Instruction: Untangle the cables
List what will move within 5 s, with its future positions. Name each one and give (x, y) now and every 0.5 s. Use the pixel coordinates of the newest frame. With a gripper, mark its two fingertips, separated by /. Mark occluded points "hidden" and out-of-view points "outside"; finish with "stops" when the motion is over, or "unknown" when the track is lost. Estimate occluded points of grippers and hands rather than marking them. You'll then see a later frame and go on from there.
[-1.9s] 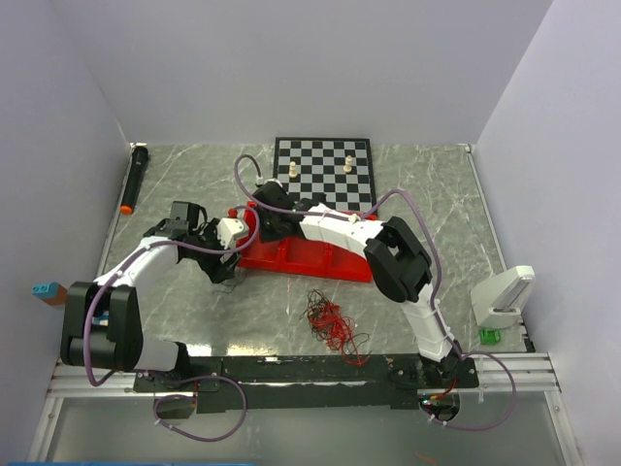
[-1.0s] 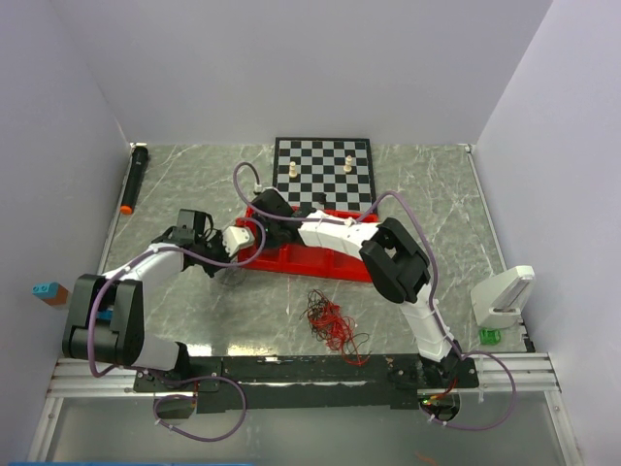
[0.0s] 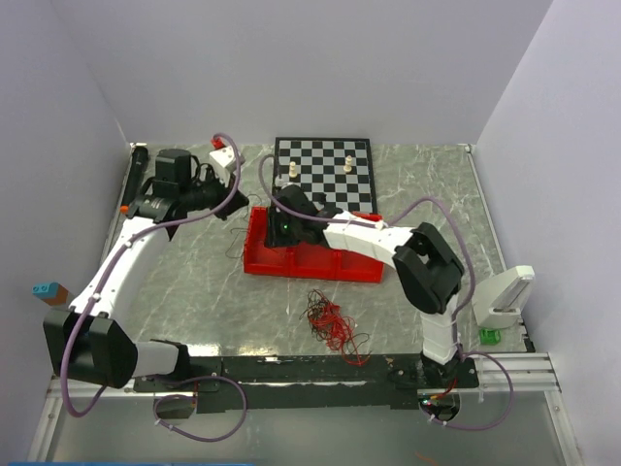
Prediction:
thin black cable: (240, 230) (243, 236) (249, 243) (253, 250) (255, 255) (255, 255) (255, 255) (256, 256) (259, 253) (265, 254) (268, 261)
robot's left gripper: (249, 202)/(249, 202) (257, 208)/(257, 208) (268, 216)/(268, 216) (259, 210)/(271, 218) (223, 189)/(250, 204) (212, 251)/(229, 265) (213, 260)/(229, 276) (226, 254)/(238, 271) (226, 243)/(226, 243) (254, 235)/(254, 235) (263, 250)/(268, 254)
robot's right gripper: (266, 243)/(276, 242) (273, 241)/(289, 241) (292, 233)/(305, 233) (287, 237)/(297, 238) (286, 236)/(295, 236) (290, 242)/(299, 242) (290, 242)/(299, 242) (290, 243)/(299, 243) (290, 244)/(299, 244) (292, 246)/(301, 246) (295, 247)/(304, 247)

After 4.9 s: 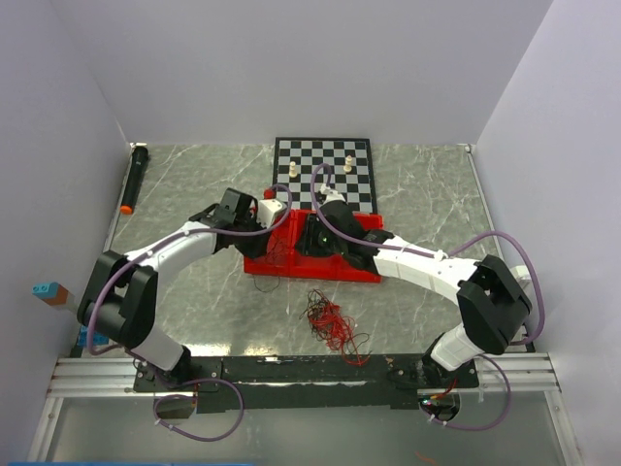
thin black cable: (268, 261) (268, 261) (268, 261) (267, 260) (267, 257) (268, 254) (269, 252) (270, 251) (271, 248) (273, 244) (274, 243)
robot's left gripper: (264, 252)/(266, 254) (250, 210)/(266, 221) (190, 205)/(209, 209) (189, 219)/(209, 224) (191, 233)/(209, 238) (181, 232)/(200, 235) (173, 229)/(192, 231) stops
robot's right gripper: (295, 246)/(304, 247) (293, 248)/(304, 248) (273, 284)/(288, 279) (269, 283)/(281, 281) (268, 285)/(271, 285) (249, 284)/(260, 279) (238, 285)/(247, 280) (247, 281)/(247, 281) (262, 238)/(262, 238) (254, 234)/(254, 234) (264, 239)/(264, 239)

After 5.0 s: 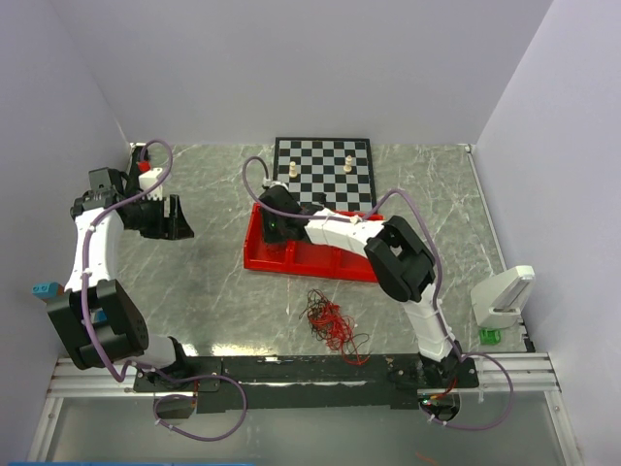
red three-compartment bin: (313, 243) (314, 243) (314, 243) (314, 243) (307, 245) (297, 249) (290, 251) stops
thin black cable: (274, 243) (274, 243) (275, 243) (275, 243) (266, 247) (256, 253) (248, 256) stops
robot's left gripper: (174, 231)/(193, 234) (174, 229)/(193, 231) (176, 228)/(196, 230) (231, 224)/(248, 230) (240, 219)/(257, 225) (223, 217)/(243, 225) (215, 228)/(235, 241) (276, 258)/(283, 282) (302, 278)/(306, 300) (311, 286)/(316, 304) (308, 300)/(308, 302)
robot's right gripper: (264, 239)/(264, 239) (257, 241)/(270, 239) (260, 228)/(271, 226) (317, 217)/(332, 219) (337, 230)/(353, 233) (327, 236)/(334, 236) (307, 245)/(323, 245) (343, 289)/(359, 289) (345, 314)/(354, 315) (345, 322)/(353, 323) (347, 324)/(347, 324)

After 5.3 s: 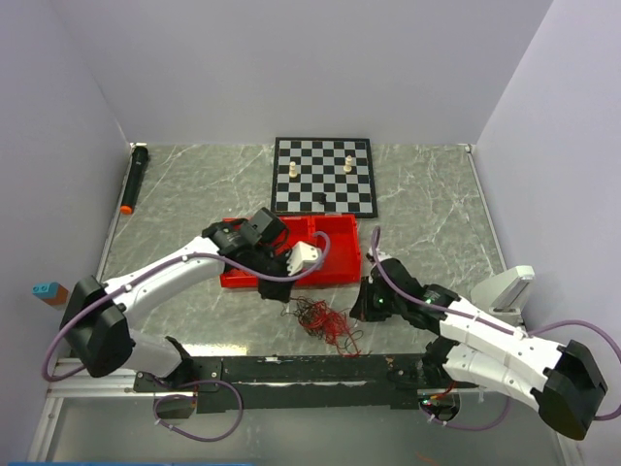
thin red cable: (330, 326) (342, 317) (329, 325) (323, 335) (326, 337) (329, 339) (329, 341) (306, 311) (303, 309) (318, 299) (325, 294)
thin black cable: (318, 318) (334, 309) (322, 315) (313, 324) (315, 328) (318, 331) (318, 331) (286, 310) (260, 314) (263, 315) (275, 309)
robot's left gripper: (289, 300)/(289, 301) (239, 312)/(239, 314) (259, 289)/(261, 305) (296, 279)/(298, 296) (320, 289)/(322, 305) (306, 308)/(305, 323) (307, 316)/(307, 316) (247, 293)/(247, 293) (221, 294)/(221, 294) (201, 312)/(201, 312) (199, 301)/(199, 307)
robot's right gripper: (352, 314)/(352, 314) (376, 308)/(376, 308) (327, 333)/(327, 333) (335, 336)/(335, 336) (349, 338)/(349, 338) (352, 336)/(352, 336) (348, 326)/(348, 326) (356, 303)/(356, 303) (388, 305)/(388, 305) (428, 280)/(428, 280) (431, 261)/(431, 261)

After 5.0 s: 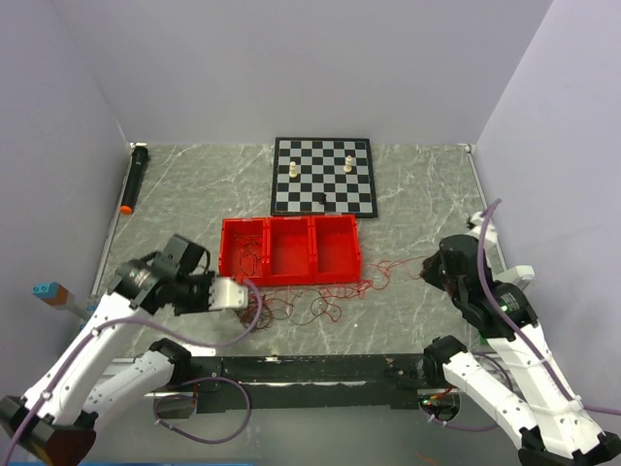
thin red cable: (325, 294) (309, 304) (305, 308) (306, 312) (308, 309) (307, 308) (306, 308) (309, 305) (306, 311) (310, 304) (322, 293)
robot's left gripper: (202, 295)/(201, 306) (272, 252)/(272, 281) (339, 250)/(337, 281) (351, 266)/(347, 288) (322, 283)/(319, 298) (329, 261)/(328, 288) (326, 278)/(326, 278) (310, 271)/(310, 280) (327, 264)/(327, 286) (320, 275)/(320, 275) (283, 295)/(283, 295)
robot's right gripper: (426, 262)/(426, 262) (374, 270)/(374, 270) (360, 270)/(360, 270) (361, 270)/(361, 270) (363, 270)/(363, 270) (363, 269)/(363, 269) (361, 268)/(361, 268) (366, 263)/(366, 263) (360, 267)/(360, 267) (363, 265)/(363, 265) (400, 243)/(400, 243)

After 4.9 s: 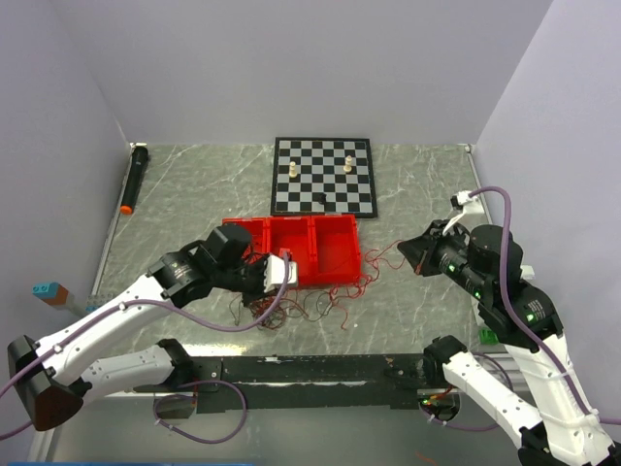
thin red cable: (323, 293) (317, 293) (309, 296) (311, 295) (317, 292) (316, 287) (312, 293) (308, 301) stops
robot's left gripper: (284, 294)/(284, 294) (316, 286)/(316, 308) (341, 265)/(344, 290) (340, 291)/(340, 291) (303, 319)/(303, 319) (293, 309)/(293, 309) (296, 293)/(296, 293) (310, 267)/(310, 267) (315, 251)/(315, 251) (316, 252)/(316, 252) (315, 236)/(316, 254)
robot's right gripper: (400, 243)/(400, 243) (380, 241)/(380, 241) (368, 242)/(368, 242) (373, 240)/(373, 240) (405, 227)/(405, 227) (407, 228)/(407, 228) (385, 239)/(385, 239) (353, 289)/(370, 286) (344, 262)/(360, 247) (331, 265)/(334, 238) (312, 252)/(312, 252)

